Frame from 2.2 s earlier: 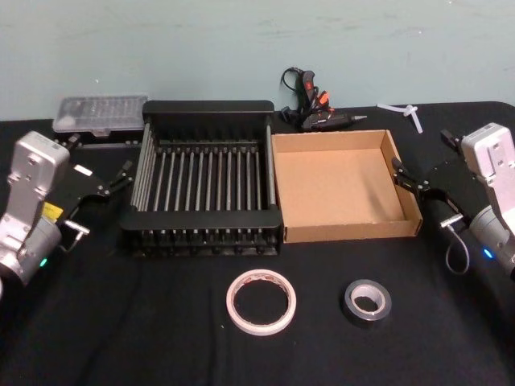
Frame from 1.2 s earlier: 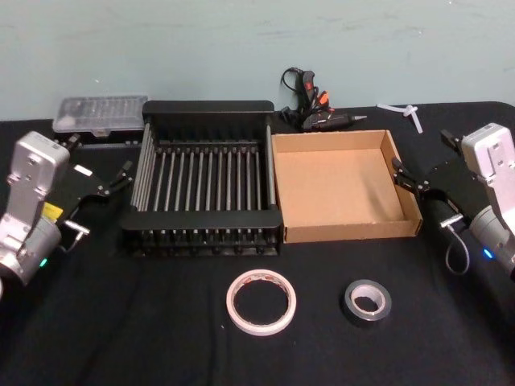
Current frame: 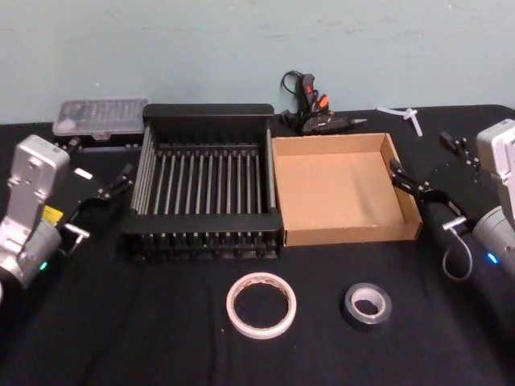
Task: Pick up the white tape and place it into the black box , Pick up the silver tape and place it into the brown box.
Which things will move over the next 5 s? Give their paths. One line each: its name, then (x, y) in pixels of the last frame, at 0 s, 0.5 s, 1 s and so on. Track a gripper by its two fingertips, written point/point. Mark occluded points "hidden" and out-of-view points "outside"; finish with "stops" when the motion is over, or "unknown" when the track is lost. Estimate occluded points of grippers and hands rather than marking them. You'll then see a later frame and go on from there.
robot's right gripper: (394, 152)/(441, 130) (384, 156)/(431, 135) (374, 178)/(419, 157) (370, 220)/(414, 197) (372, 251)/(416, 229) (372, 276)/(414, 252) (369, 286)/(411, 263) (365, 291)/(406, 268) (363, 290)/(404, 268) stops

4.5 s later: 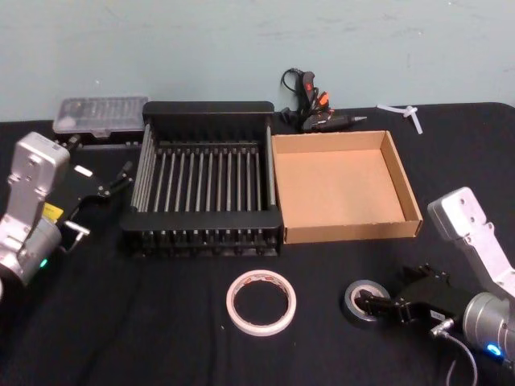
silver tape roll: (367, 303) (367, 303) (370, 302) (373, 300) (372, 297) (374, 269) (372, 225) (365, 186) (357, 177) (348, 175) (343, 176)
robot's right gripper: (363, 289)/(403, 266) (364, 287)/(401, 267) (373, 282)/(392, 272) (381, 279)/(388, 276) (381, 279)/(388, 275) (383, 253)/(390, 249) (384, 204)/(391, 201) (376, 167)/(383, 164) (362, 149)/(369, 146) (351, 155)/(357, 152) (351, 157)/(358, 154)

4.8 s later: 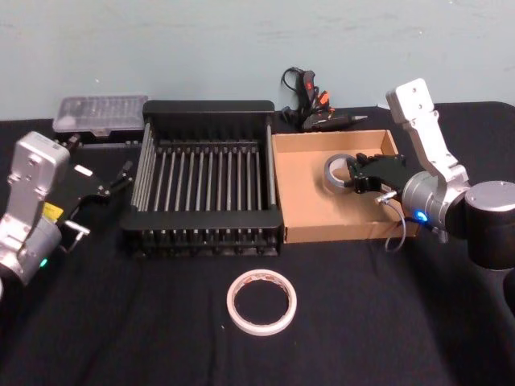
silver tape roll: (343, 174) (342, 179) (342, 184) stops
robot's right gripper: (351, 157)/(357, 155) (347, 157)/(360, 152) (337, 161)/(369, 148) (334, 163)/(373, 147) (336, 160)/(376, 144) (338, 189)/(378, 168) (326, 239)/(365, 214) (291, 270)/(328, 241) (273, 285)/(310, 255) (266, 294)/(302, 263) (265, 298)/(301, 267)

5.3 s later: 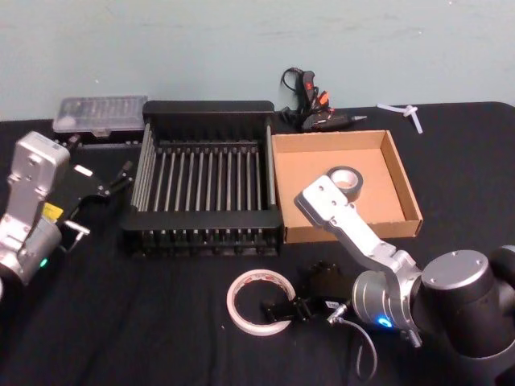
white tape roll: (262, 302) (262, 302) (262, 302) (261, 303) (261, 303) (263, 307) (268, 314) (267, 303) (266, 272) (266, 231) (259, 193)
robot's right gripper: (264, 299)/(300, 269) (265, 298)/(301, 266) (263, 299)/(299, 267) (264, 300)/(299, 269) (269, 294)/(293, 273) (278, 287)/(286, 280) (281, 285)/(285, 282) (281, 275)/(286, 272) (280, 243)/(285, 240) (282, 201)/(286, 197) (282, 153)/(286, 150)

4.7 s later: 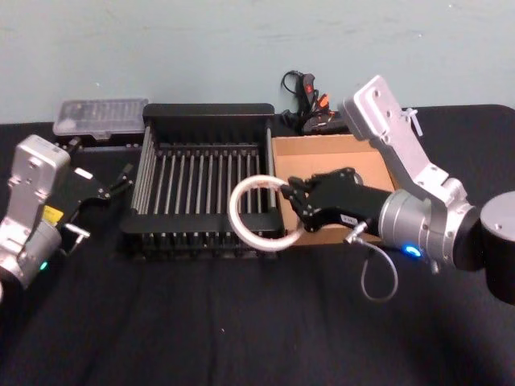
white tape roll: (266, 213) (254, 180) (242, 158) (233, 157) (229, 164) (229, 173) (230, 181) (231, 190) stops
robot's right gripper: (284, 183)/(288, 179) (276, 140)/(280, 136) (259, 132)/(264, 129) (251, 132)/(255, 129) (245, 140)/(250, 138) (245, 144)/(249, 141) (238, 147)/(252, 137) (229, 153)/(261, 131) (236, 137)/(275, 112) (290, 119)/(334, 97) (347, 136)/(393, 118)

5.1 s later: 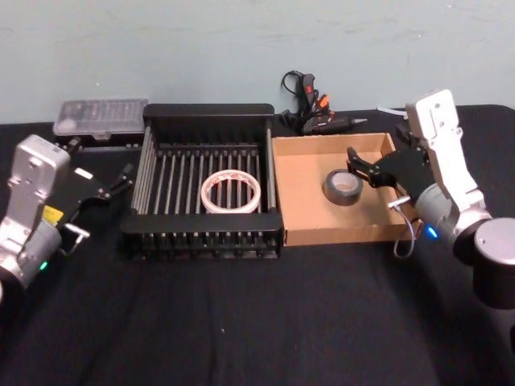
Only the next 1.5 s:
robot's right gripper: (351, 142)/(397, 124) (352, 156)/(397, 136) stops

